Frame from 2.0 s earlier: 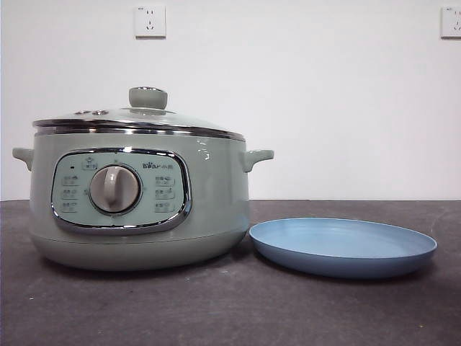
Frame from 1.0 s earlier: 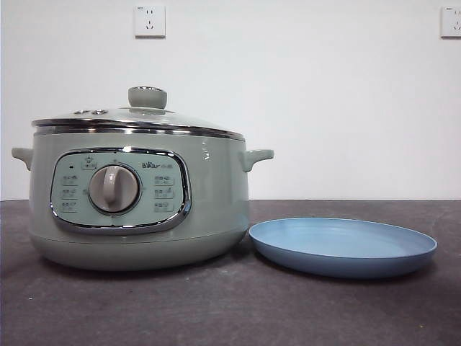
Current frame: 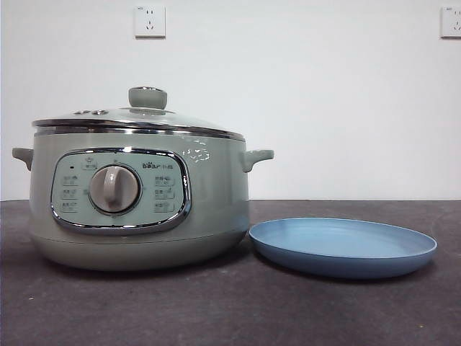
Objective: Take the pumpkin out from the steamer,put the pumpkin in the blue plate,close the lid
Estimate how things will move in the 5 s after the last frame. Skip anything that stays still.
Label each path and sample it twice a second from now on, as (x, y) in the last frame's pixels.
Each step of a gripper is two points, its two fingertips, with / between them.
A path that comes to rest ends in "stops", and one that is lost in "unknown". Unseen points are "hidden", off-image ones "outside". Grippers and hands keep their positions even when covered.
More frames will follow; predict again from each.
glass steamer lid with knob: (139, 120) (139, 120) (139, 120) (139, 120) (139, 120) (139, 120) (137, 115) (126, 90) (109, 39) hidden hidden
left gripper: outside outside (50, 12)/(78, 0) (101, 44)/(133, 24) (132, 91)/(167, 80) (136, 107)/(172, 100) (134, 102)/(164, 98) (124, 73)/(154, 70) (105, 20)/(135, 15) outside outside
right gripper: outside outside outside outside outside outside outside outside (380, 2)/(416, 25) (264, 15)/(313, 61) (163, 32)/(222, 64)

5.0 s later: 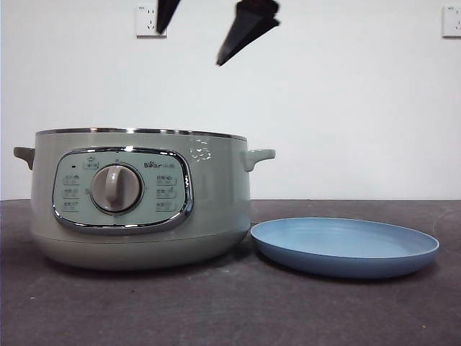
glass steamer lid with knob: hidden hidden hidden hidden hidden hidden (79, 1) (75, 17) (109, 63) (137, 108) (142, 118)
orange pumpkin: hidden hidden hidden (274, 50) (348, 83) (357, 170) (355, 220) (354, 228) stops
left gripper: outside outside outside outside outside outside outside outside (103, 44)/(134, 41) (134, 93)/(165, 90) (138, 106)/(169, 102)
right gripper: (159, 32)/(218, 64) (105, 153)/(168, 166) (121, 176)/(167, 186) (227, 65)/(278, 67) (313, 84)/(368, 71) (322, 167)/(377, 159) (322, 215)/(376, 210) (320, 182)/(384, 184) (341, 69)/(408, 84) (369, 1)/(437, 22) (372, 2)/(440, 24)

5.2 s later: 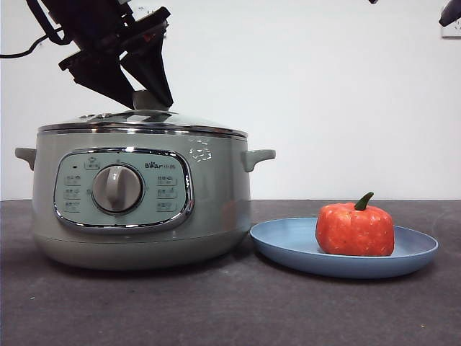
left gripper: (140, 110)/(170, 106) (134, 110)/(174, 100) outside (14, 11)/(18, 8) (12, 33)/(17, 29) outside outside outside outside outside outside
right gripper: (373, 3)/(441, 24) (378, 4)/(437, 23) (398, 6)/(414, 12) (409, 12)/(412, 18) (413, 19)/(416, 25) (413, 19)/(416, 25) (413, 19)/(416, 25) (413, 19)/(416, 25) (413, 19)/(416, 25) (417, 21)/(420, 27) (421, 23)/(426, 30)

